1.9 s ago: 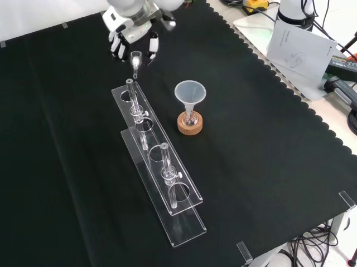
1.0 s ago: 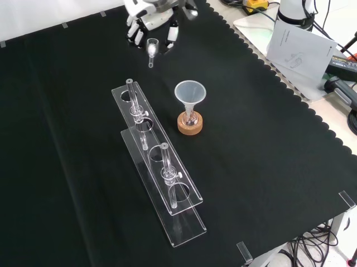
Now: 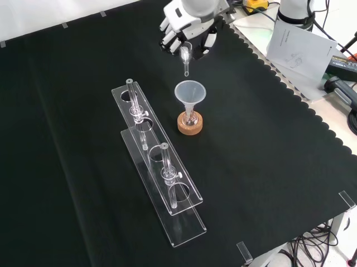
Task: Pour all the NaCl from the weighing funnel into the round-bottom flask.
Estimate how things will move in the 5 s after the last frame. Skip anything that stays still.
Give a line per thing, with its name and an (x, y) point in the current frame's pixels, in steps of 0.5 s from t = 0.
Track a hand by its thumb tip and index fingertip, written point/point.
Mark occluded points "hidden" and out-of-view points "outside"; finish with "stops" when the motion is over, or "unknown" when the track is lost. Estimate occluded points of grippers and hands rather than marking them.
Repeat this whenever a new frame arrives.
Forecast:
glass weighing funnel: (186, 56) (190, 60) (190, 62) (190, 62) (187, 59) (188, 61) (189, 64) (189, 65) (189, 66) stops
five-fingered robot hand: (196, 57)/(178, 53) (200, 59)/(182, 57) (200, 61)/(183, 59) (200, 61)/(182, 58) (197, 57)/(180, 55) (198, 59)/(181, 57) (199, 61)/(182, 60) (199, 62)/(182, 61) (199, 63)/(182, 62) stops

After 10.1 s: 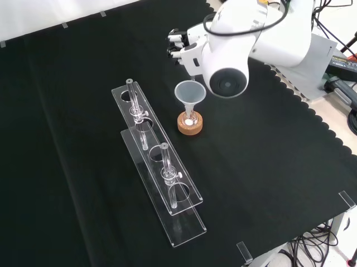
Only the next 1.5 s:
glass weighing funnel: (192, 65) (191, 60) (188, 53) (187, 47)
five-fingered robot hand: (202, 60)/(185, 61) (201, 57)/(184, 56) (198, 51)/(181, 48) (197, 47)/(180, 42)

